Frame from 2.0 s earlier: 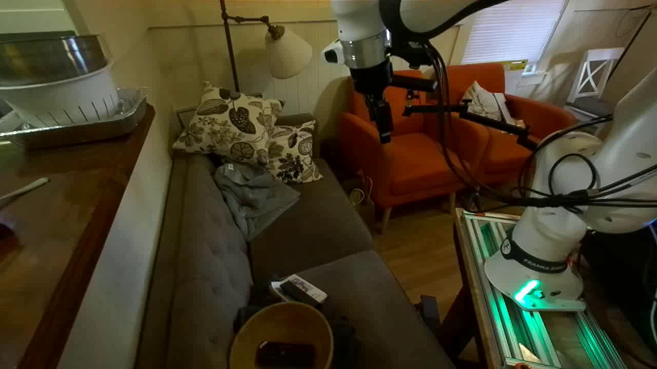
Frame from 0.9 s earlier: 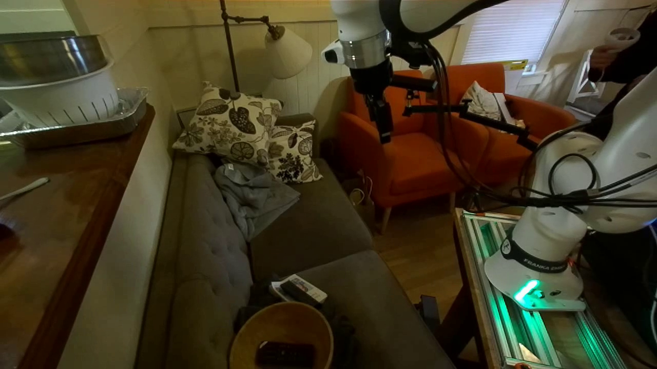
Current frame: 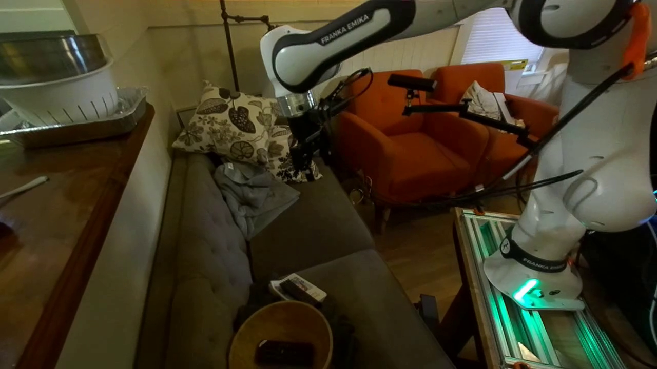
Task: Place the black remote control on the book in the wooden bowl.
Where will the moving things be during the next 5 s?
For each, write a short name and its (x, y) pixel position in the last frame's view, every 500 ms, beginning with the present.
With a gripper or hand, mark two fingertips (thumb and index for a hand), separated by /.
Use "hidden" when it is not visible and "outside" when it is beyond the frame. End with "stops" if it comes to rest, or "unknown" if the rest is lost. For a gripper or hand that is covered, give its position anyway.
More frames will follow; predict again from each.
human hand: outside outside outside (601, 100)/(592, 108) (602, 89)/(591, 98) (604, 78)/(591, 88) (604, 70)/(590, 80) (607, 52)/(594, 63) (620, 39)/(606, 49) (621, 41)/(607, 50) (618, 26)/(605, 36)
gripper: (330, 164)/(314, 179) (320, 175)/(299, 190) (309, 198)/(283, 209) (309, 238)/(284, 249) (314, 251)/(291, 264) (304, 257)/(280, 267) (308, 279)/(285, 289) (312, 276)/(290, 287) (308, 278)/(286, 290) (306, 282)/(288, 296) (300, 287)/(290, 294)

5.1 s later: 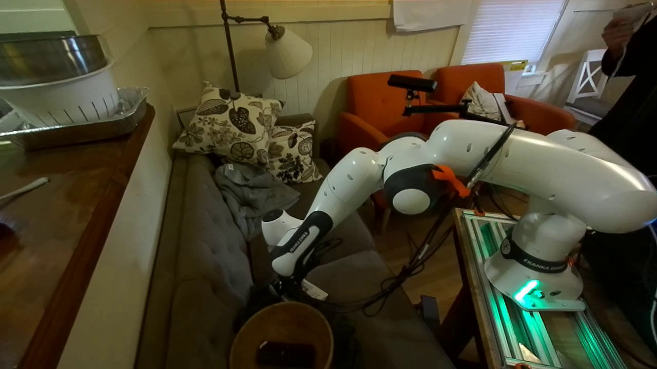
black remote control: (299, 294) (299, 286) (295, 269) (286, 299) (289, 324) (288, 331) (289, 338) (292, 339) (292, 339) hidden hidden
human hand: (618, 24)/(605, 34) (619, 1)/(609, 6) (631, 2)/(620, 10) outside outside outside outside outside (638, 30)/(625, 40) (649, 42)/(638, 50) outside
gripper: (300, 287)/(290, 294) (301, 275)/(290, 281) (299, 255)/(286, 260) (283, 288)/(269, 294) (291, 311)/(278, 320) (287, 319)/(276, 331) (283, 332)/(273, 346) (282, 339)/(274, 355) (277, 342)/(269, 357) (270, 357)/outside (275, 347)/outside

